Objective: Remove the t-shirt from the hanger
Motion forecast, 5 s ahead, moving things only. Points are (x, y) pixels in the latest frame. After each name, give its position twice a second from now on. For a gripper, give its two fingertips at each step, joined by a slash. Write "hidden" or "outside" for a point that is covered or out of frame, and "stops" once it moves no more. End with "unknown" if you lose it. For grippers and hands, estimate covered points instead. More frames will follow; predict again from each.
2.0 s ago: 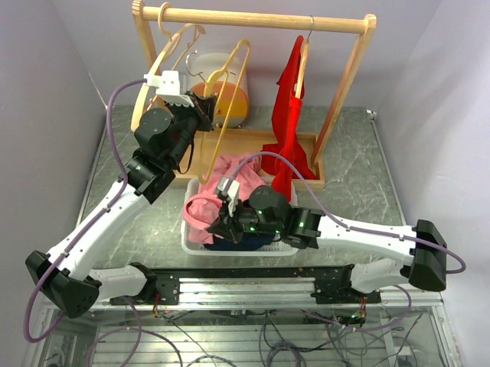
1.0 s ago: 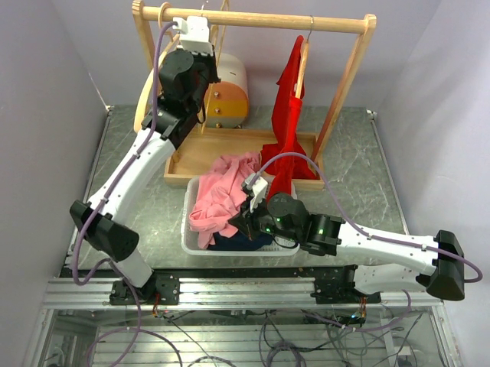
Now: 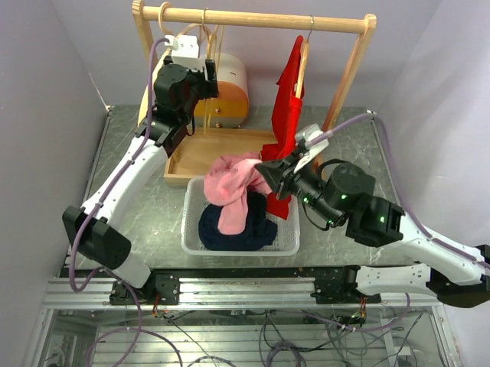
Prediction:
yellow hanger: (211, 69) (205, 80) (207, 77) (213, 76) (210, 76) (209, 77) (210, 78) (212, 79) (211, 79) (212, 76) (210, 74)
pink t-shirt: (234, 187) (249, 169) (260, 179) (259, 186) (251, 213) (244, 220) (240, 222) stops
beige plastic hanger: (167, 69) (169, 69) (170, 69) (175, 70) stops
robot's left gripper: (190, 71)/(215, 73) (181, 79)/(208, 81) (179, 81)/(203, 85) (190, 94)/(212, 99) (191, 96)/(212, 101) (214, 93)/(235, 101) (221, 74)/(245, 84) (226, 59)/(251, 70) (268, 56)/(293, 72) (281, 65)/(308, 78) (295, 65)/(309, 72)
robot's right gripper: (256, 163)/(257, 163) (243, 115)/(244, 114) (281, 94)/(282, 93) (266, 122)/(266, 121) (245, 196)/(246, 195) (245, 225)/(246, 224) (235, 235)/(243, 230) (233, 220)/(249, 208) (309, 179)/(316, 179) (306, 190)/(314, 191) (307, 193)/(315, 193)

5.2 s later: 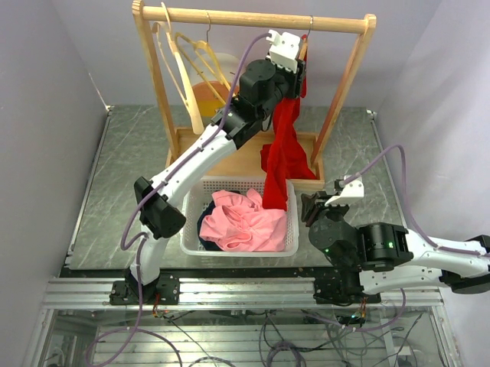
red t-shirt: (286, 133) (280, 131) (274, 129) (267, 128) (261, 140) (257, 147) (251, 153) (246, 161) stops
wooden hanger: (295, 80) (286, 78) (278, 76) (267, 77) (259, 94) (253, 105) (246, 118) (243, 132) (243, 138) stops
beige plastic hanger: (176, 70) (177, 70) (177, 70) (176, 70) (176, 70) (171, 70) (167, 69) (165, 67) (162, 66) stops
robot's left gripper: (295, 67)/(308, 73) (300, 69)/(303, 70) (291, 63)/(294, 64) (271, 63)/(274, 65) (261, 79)/(264, 80) (254, 87)/(258, 89) (245, 105)/(248, 107) (238, 127)/(241, 128) stops
robot's right gripper: (304, 194)/(312, 194) (301, 194)/(309, 194) (301, 196)/(309, 195) (300, 195)/(309, 195) (301, 194)/(311, 194) (300, 193)/(312, 193) (298, 166)/(318, 166) (272, 123)/(293, 122) (260, 115)/(280, 113) (255, 119)/(271, 117) (263, 120)/(266, 120)

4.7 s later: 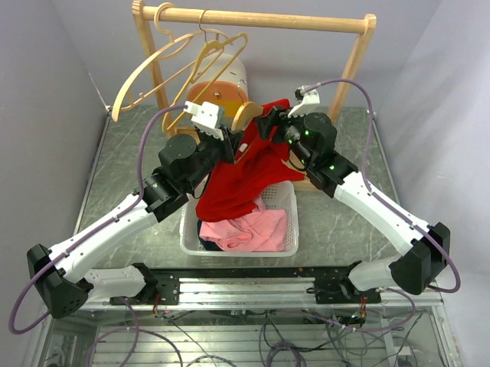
red t-shirt: (246, 165) (246, 162) (246, 159) (251, 160) (259, 160) (256, 166) (249, 174) (243, 171) (254, 178) (251, 181) (248, 188)
wooden hanger: (243, 139) (243, 138) (242, 136) (246, 138) (246, 121) (236, 97) (222, 72) (211, 53) (218, 60) (224, 68) (235, 75)
robot's left gripper: (241, 130)/(244, 131) (236, 131)/(239, 132) (227, 138)/(230, 140) (231, 148)/(234, 150) (231, 146)/(234, 148) (230, 142)/(233, 144) (234, 107)/(238, 109) (205, 86)/(208, 88) (211, 95)/(214, 97) (215, 101)/(218, 103) (221, 106)/(224, 108)
robot's right gripper: (256, 118)/(272, 117) (270, 118)/(271, 118) (305, 83)/(306, 83) (312, 84)/(313, 84) (320, 90)/(322, 90) (312, 114)/(314, 114) (244, 156)/(245, 155) (246, 109)/(248, 107) (266, 64)/(269, 60) (249, 83)/(252, 80) (249, 108)/(251, 106)

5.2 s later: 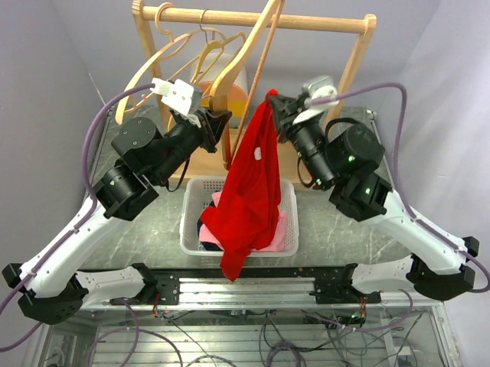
red t-shirt: (247, 191) (257, 173) (258, 173) (253, 188) (247, 203) (247, 203) (248, 205) stops
wooden hanger: (240, 78) (241, 79) (242, 79) (243, 82) (243, 86) (243, 94) (239, 112) (233, 133) (232, 146) (234, 151) (232, 151)
robot's left gripper: (228, 110)/(231, 112) (228, 112)/(232, 113) (229, 111)/(232, 113) (231, 113)/(234, 115) (228, 116)/(231, 118) (227, 123)/(230, 125) (225, 129)/(228, 131) (213, 155)/(216, 157) (220, 162)/(223, 164) (225, 164)/(228, 165) (227, 160)/(230, 161)
robot's right gripper: (270, 94)/(272, 93) (285, 68)/(286, 68) (288, 73)/(290, 73) (257, 121)/(258, 120) (237, 176)/(238, 175) (245, 218)/(246, 217) (246, 228)/(249, 227) (249, 207)/(261, 202) (262, 179)/(273, 173) (255, 111)/(267, 107) (273, 104)/(285, 102)

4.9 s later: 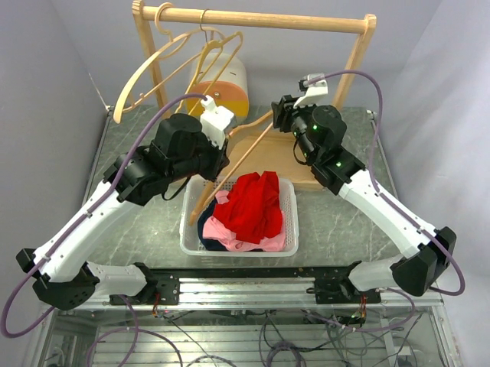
wooden hanger: (234, 151) (228, 146) (229, 136) (238, 118) (238, 94) (238, 70) (240, 70) (238, 75) (239, 78) (242, 82) (242, 80)
robot's left gripper: (227, 160)/(230, 162) (228, 149)/(230, 150) (234, 122)/(237, 123) (242, 110)/(245, 112) (241, 77)/(244, 78) (240, 63)/(244, 63) (244, 65)/(247, 66) (241, 71)/(249, 74) (210, 88)/(238, 96) (185, 133)/(212, 136) (178, 178)/(204, 177)
robot's right gripper: (273, 103)/(285, 101) (271, 107)/(282, 105) (272, 110)/(285, 108) (305, 106)/(323, 105) (309, 140)/(325, 138) (306, 150)/(321, 149) (302, 155)/(317, 154) (300, 156)/(316, 155) (297, 159)/(319, 160) (346, 166)/(367, 177) (342, 176)/(364, 189)

